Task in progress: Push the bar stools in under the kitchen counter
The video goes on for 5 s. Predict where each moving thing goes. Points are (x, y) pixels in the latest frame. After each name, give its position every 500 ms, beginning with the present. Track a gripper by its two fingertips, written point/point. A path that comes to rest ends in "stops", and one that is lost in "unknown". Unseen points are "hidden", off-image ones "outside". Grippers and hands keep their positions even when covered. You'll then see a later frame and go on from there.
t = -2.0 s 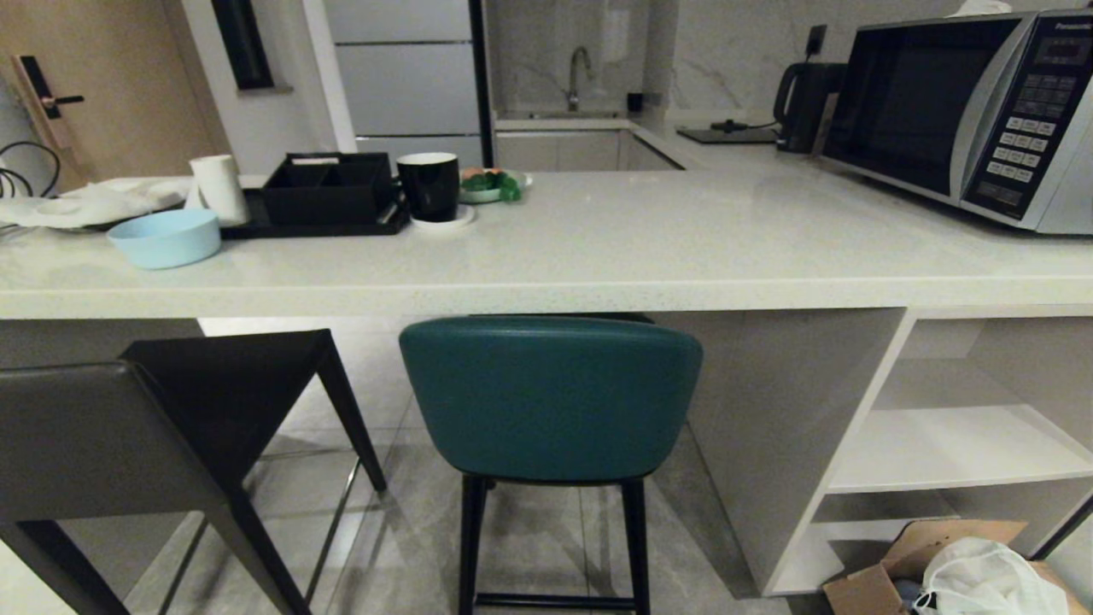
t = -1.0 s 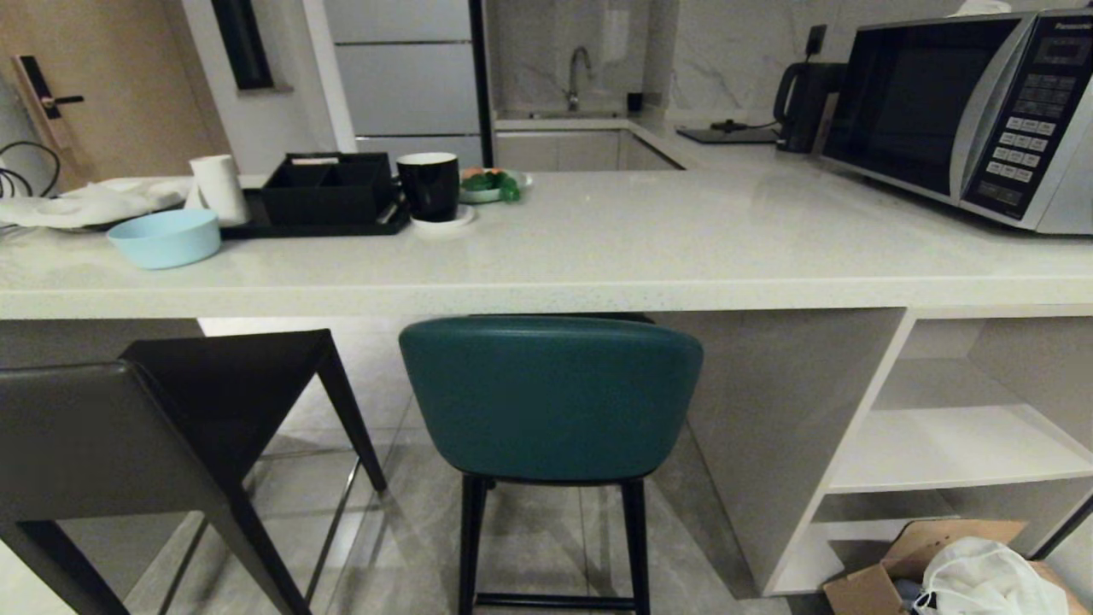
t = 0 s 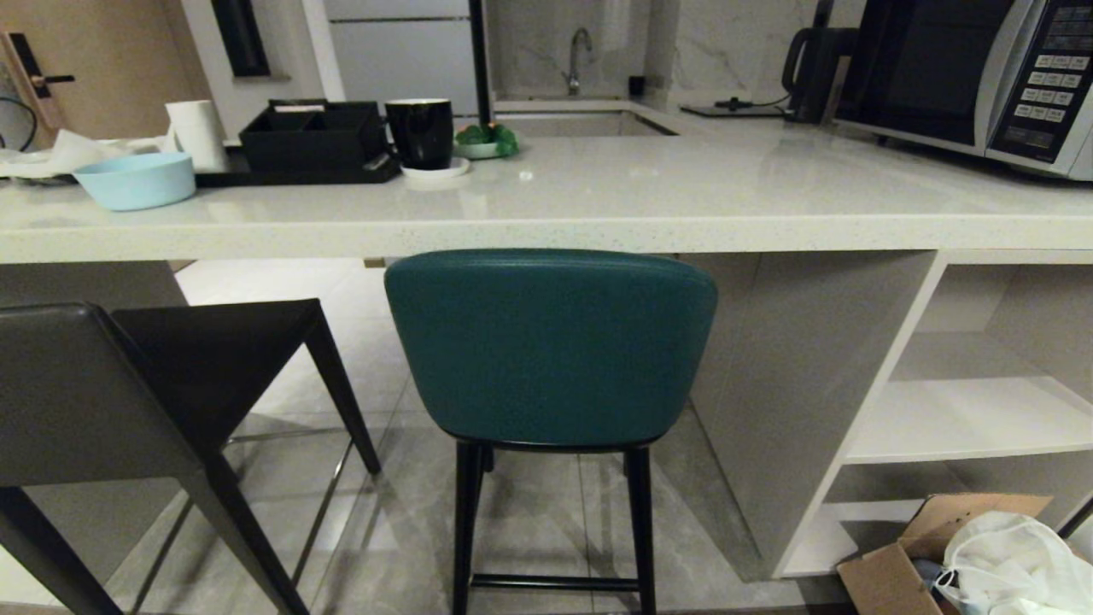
teal bar stool: (552, 393) (553, 419) (555, 444) (557, 468) stops
robot's left gripper: outside outside outside outside outside (206, 461)/(210, 461) (312, 411)/(315, 411) (345, 381)/(348, 381) (361, 344)/(363, 344) (391, 339)/(394, 339) (402, 360)/(404, 360)
robot's right gripper: outside outside outside outside outside (946, 532)/(947, 532) (851, 467)/(852, 467) (780, 416)/(781, 416) (743, 366)/(745, 367) (718, 348)/(719, 349) (712, 359)/(713, 359)

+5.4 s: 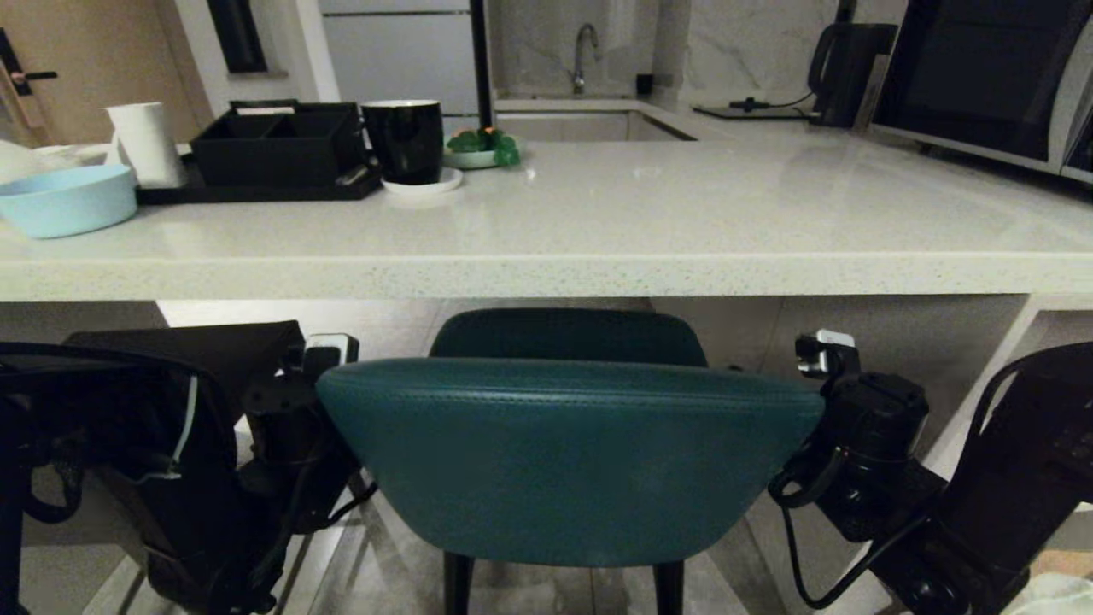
teal bar stool: (569, 473) (580, 478) (582, 481) (584, 483) (583, 483) (582, 485) (583, 487) (586, 488) (592, 487) (598, 487) (610, 489)
robot's left gripper: (407, 373)/(409, 373) (418, 377)/(421, 377) (418, 377)/(421, 377) (417, 377)/(420, 377) (417, 375)/(419, 375) (415, 376)/(418, 376) (387, 362)/(389, 362) (357, 375)/(360, 375) (378, 373)/(381, 373) (385, 373)/(388, 373) (399, 379)/(401, 380)
robot's right gripper: (712, 365)/(713, 365) (715, 367)/(716, 367) (716, 368)/(717, 368) (717, 368)/(718, 368) (718, 369)/(719, 369) (718, 369)/(720, 369) (783, 336)/(784, 336) (818, 339)/(819, 339) (832, 377)/(834, 377) (827, 387)/(829, 387) (811, 387)/(812, 387)

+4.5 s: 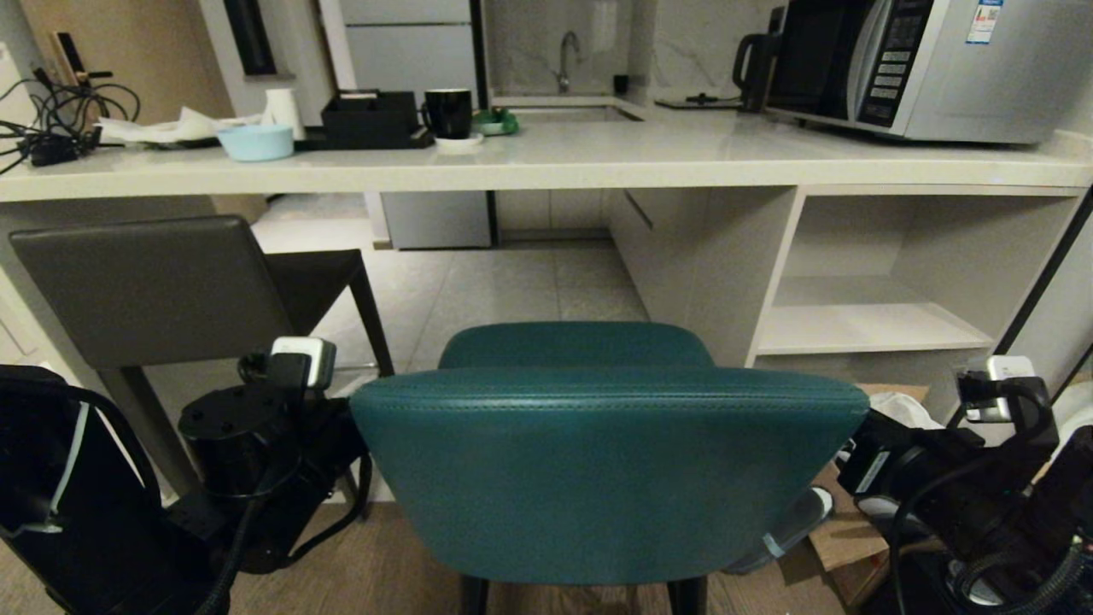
robot's left gripper: (384, 372)/(387, 373) (398, 379)/(401, 379) (412, 391)/(415, 391) (436, 391)/(439, 391) (421, 387)/(423, 387) (358, 373)/(361, 373) (320, 393)/(323, 393) (203, 385)/(207, 385) outside outside outside
robot's right gripper: (830, 385)/(831, 385) (812, 388)/(814, 388) (788, 365)/(790, 365) (786, 345)/(787, 345) (787, 347)/(789, 347) (812, 347)/(814, 347) (870, 352)/(872, 352) (1006, 355)/(1008, 355) outside outside outside

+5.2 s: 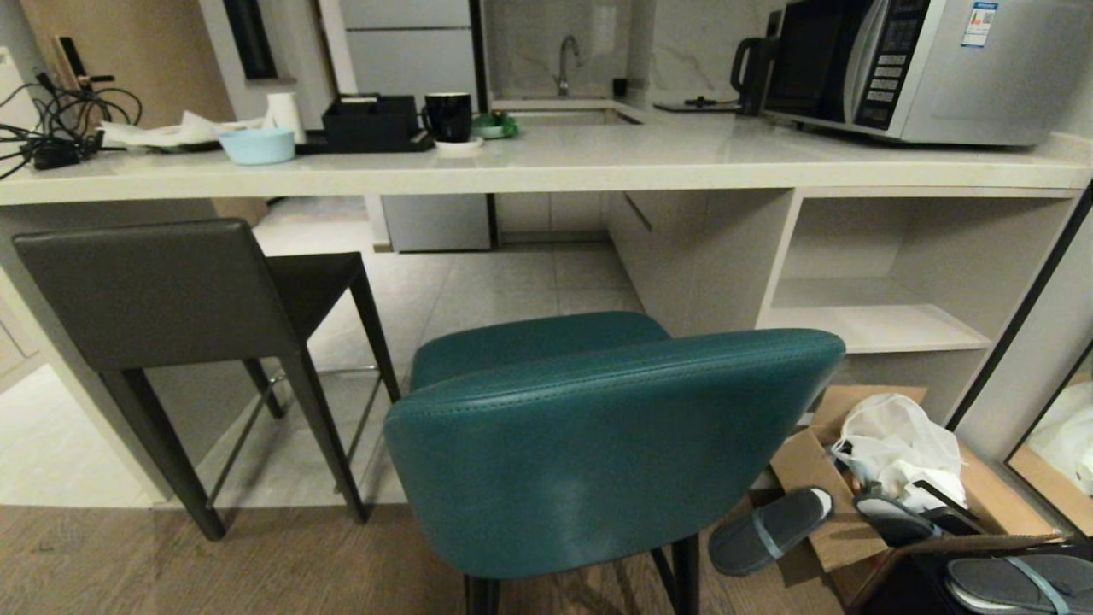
teal bar stool: (589, 472) (589, 472) (589, 467) (586, 436) (588, 432) (636, 432) (705, 432) (778, 434) (838, 434) (890, 434) (939, 434)

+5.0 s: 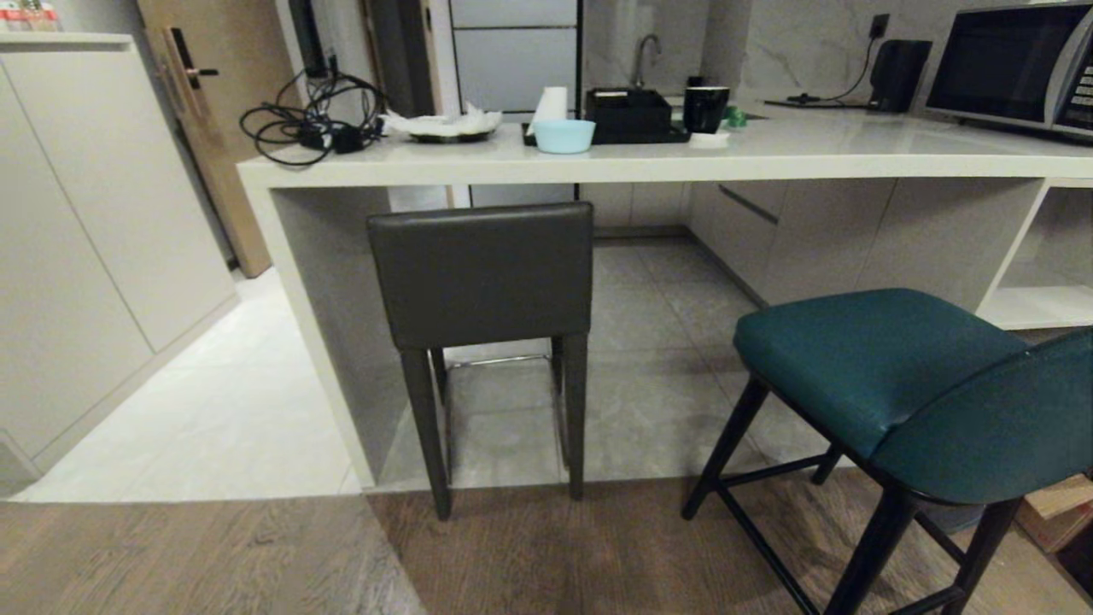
teal bar stool: (939, 434) (986, 434) (1008, 434) (1008, 434) (1008, 434) (1018, 447) (1035, 480) (1043, 511) (1052, 543) (1066, 574) (1066, 574)

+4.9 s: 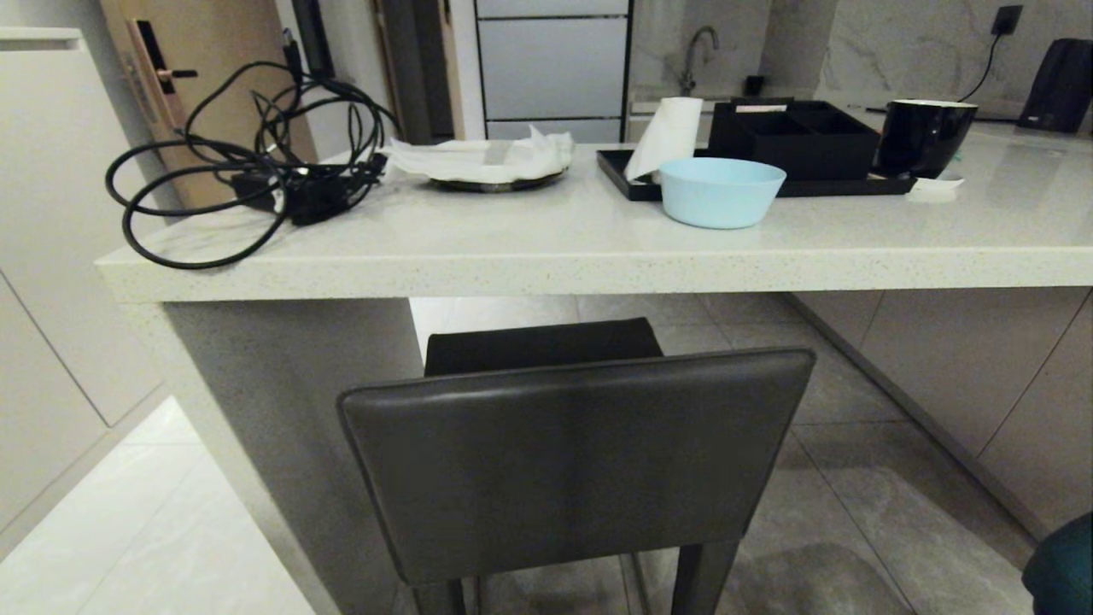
robot's left gripper: outside outside (41, 606)/(45, 607) (161, 452)/(164, 453) (263, 414)/(266, 415) (299, 445)/(310, 447) (292, 440)/(345, 447) (285, 456)/(322, 487) (333, 447)/(354, 493) (348, 427)/(370, 475) (356, 427)/(378, 477)
robot's right gripper: outside outside outside (1041, 453)/(1043, 452) (958, 435)/(960, 435) (951, 432)/(963, 433) (913, 409)/(970, 413) (906, 429)/(932, 402) (832, 479)/(817, 409) (793, 455)/(784, 392) (758, 467)/(747, 402)

